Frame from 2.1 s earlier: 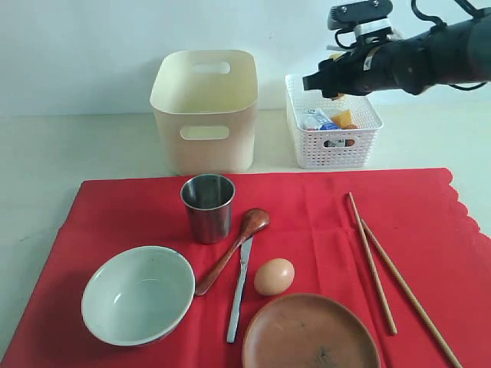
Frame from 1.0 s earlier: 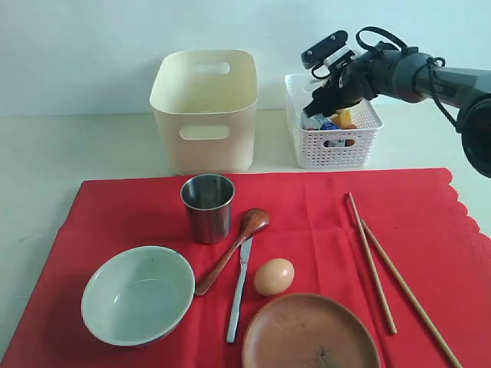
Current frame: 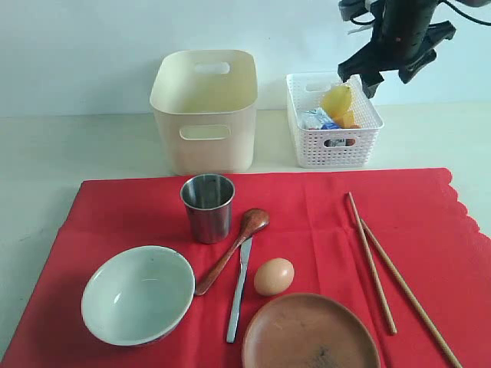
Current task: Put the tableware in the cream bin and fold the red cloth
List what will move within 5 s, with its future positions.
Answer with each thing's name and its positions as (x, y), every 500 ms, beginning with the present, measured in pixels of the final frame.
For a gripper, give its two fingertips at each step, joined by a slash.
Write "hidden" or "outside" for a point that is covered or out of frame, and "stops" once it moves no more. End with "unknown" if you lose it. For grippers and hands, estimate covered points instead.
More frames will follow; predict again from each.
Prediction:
brown egg: (274, 277) (274, 277) (274, 277) (274, 277) (274, 277) (274, 278) (273, 279) (264, 253) (264, 195) (295, 127) (335, 90)
robot's right gripper: (366, 94)/(402, 80) (356, 126)/(391, 119) (286, 157)/(311, 158) (272, 255)/(269, 223) (292, 290)/(274, 256) (281, 298)/(265, 264) (278, 298)/(266, 267) (270, 282)/(263, 251) (261, 216)/(261, 184) (282, 140)/(300, 118) (316, 86)/(343, 79)

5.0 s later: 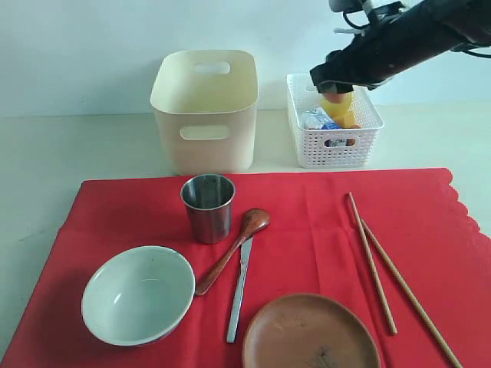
brown egg: (335, 90) (340, 100) (345, 109) (349, 117) (349, 118) (349, 119) (349, 120) hidden (349, 120) stops
steel cup: (208, 208) (208, 208) (208, 208) (208, 208) (208, 208) (208, 208) (208, 208) (208, 208) (208, 208) (209, 203) (212, 192)
robot's right gripper: (316, 86)/(343, 79) (345, 97)/(371, 93) (337, 117)/(361, 112) (335, 122)/(361, 116) (333, 94)/(368, 87) (330, 94)/(361, 93) (334, 122)/(360, 123) (310, 150)/(336, 147) (200, 153)/(228, 143) (218, 188)/(244, 176) (227, 190)/(230, 189)

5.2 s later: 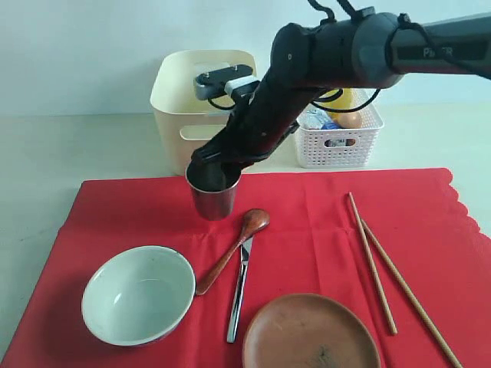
steel cup: (213, 187) (204, 113) (194, 38) (224, 77) (226, 114) (234, 128) (239, 128) stops
cream plastic bin: (205, 112) (205, 112) (205, 112) (205, 112) (209, 112) (215, 112) stops
robot's right gripper: (226, 172)/(228, 171) (217, 104)/(220, 103) (215, 28)/(218, 27) (238, 66)/(240, 65) (234, 100)/(237, 99) (224, 94)/(245, 88) (223, 55)/(246, 49) (226, 85)/(246, 82) (168, 127)/(188, 122) (130, 187)/(150, 175) (152, 249)/(169, 232)

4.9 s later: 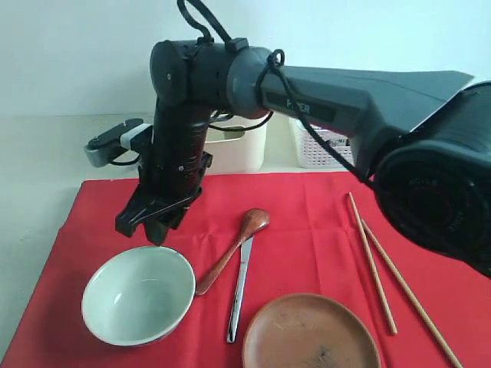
pale green ceramic bowl: (138, 296) (127, 291) (119, 274) (151, 165) (199, 62) (209, 62) (209, 91) (218, 112) (219, 117) stops
robot's right gripper: (151, 241)/(168, 225) (144, 264)/(161, 248) (146, 252)/(149, 250) (158, 146)/(161, 144) (247, 27)/(250, 26) (232, 59)/(235, 59) (232, 71)/(241, 71) (232, 56)/(255, 53) (262, 73)/(286, 67) (287, 106)/(313, 100) (356, 198)/(384, 186)

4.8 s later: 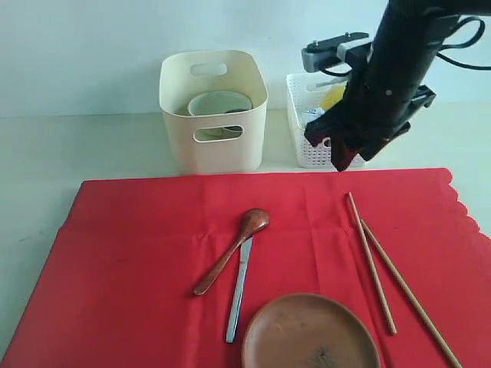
wooden chopstick: (372, 263) (372, 263) (372, 263) (372, 263) (378, 261) (376, 258) (374, 255) (372, 238) (371, 196) (342, 121) (275, 29)
wooden chopstick: (412, 295) (412, 295) (412, 295) (412, 295) (413, 295) (408, 293) (404, 292) (401, 276) (397, 237) (363, 162) (285, 55)
robot's right gripper: (332, 164)/(359, 154) (368, 229)/(397, 217) (362, 249)/(399, 236) (365, 269)/(405, 258) (367, 281)/(400, 272) (373, 270)/(384, 267) (372, 269)/(383, 266) (366, 271)/(386, 266) (372, 249)/(383, 246) (341, 141)/(352, 140) (274, 1)/outside

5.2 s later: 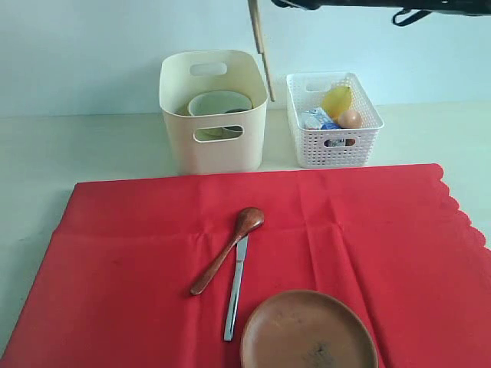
wooden chopstick: (250, 2) (202, 11) (208, 46) (196, 97) stops
wooden chopstick: (255, 17) (211, 33) (219, 66) (214, 90) (218, 88) stops
robot's right gripper: outside (198, 18)/(204, 12) (206, 58)/(212, 53) (217, 72)/(232, 60) (247, 58)/(264, 56) (271, 114)/(279, 113) (317, 161)/(318, 161) (419, 190)/(419, 190) (412, 240)/(412, 240) (388, 324)/(392, 323) (358, 354)/(378, 353)

